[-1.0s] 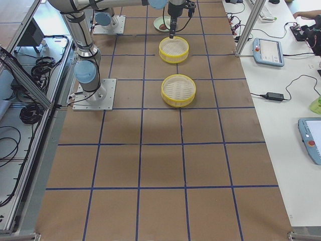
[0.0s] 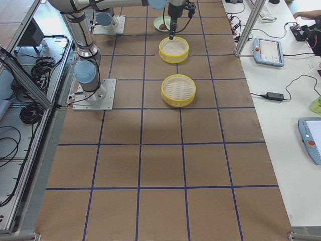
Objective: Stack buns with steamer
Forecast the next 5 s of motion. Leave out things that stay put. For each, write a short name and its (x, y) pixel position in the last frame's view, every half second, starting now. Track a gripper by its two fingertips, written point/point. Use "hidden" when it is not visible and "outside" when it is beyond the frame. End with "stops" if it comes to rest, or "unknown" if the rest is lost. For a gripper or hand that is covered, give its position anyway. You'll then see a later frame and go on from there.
yellow steamer basket: (178, 91) (178, 91) (178, 91) (178, 91) (178, 91) (178, 91) (179, 90) (180, 88) (182, 86) (181, 65) (179, 48)
white bun: hidden hidden hidden hidden (181, 14) (181, 14) (181, 17) (180, 23) (179, 28) hidden hidden
right gripper: (171, 40)/(172, 38) (174, 49)/(174, 47) (174, 62)/(175, 60) (175, 78)/(175, 75) (177, 92)/(178, 90) (180, 104)/(180, 101) (182, 106)/(182, 103) (184, 103)/(184, 100) (185, 99)/(185, 97) (184, 76)/(184, 74) (181, 58)/(181, 56)
left gripper: outside outside outside outside (175, 19)/(175, 17) (177, 16)/(177, 13) (179, 18)/(179, 16) (179, 24)/(179, 22) (179, 30)/(179, 28) (171, 31)/(171, 29) (165, 30)/(165, 28)

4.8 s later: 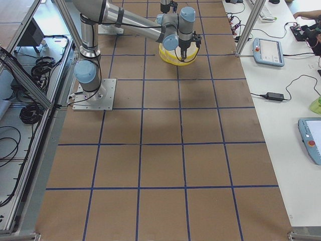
yellow steamer basket: (181, 51) (176, 45) (175, 44) stops
right gripper: (183, 61)/(183, 59) (178, 55)/(178, 53) (177, 54)/(177, 51) (175, 53)/(175, 50) (175, 50)/(175, 48) (175, 48)/(175, 45) (173, 45)/(173, 43) (171, 43)/(171, 41) (169, 41)/(170, 39) stops
left gripper: (166, 31)/(166, 29) (165, 29)/(165, 26) (168, 33)/(168, 30) (171, 36)/(171, 34) outside outside outside outside outside outside outside

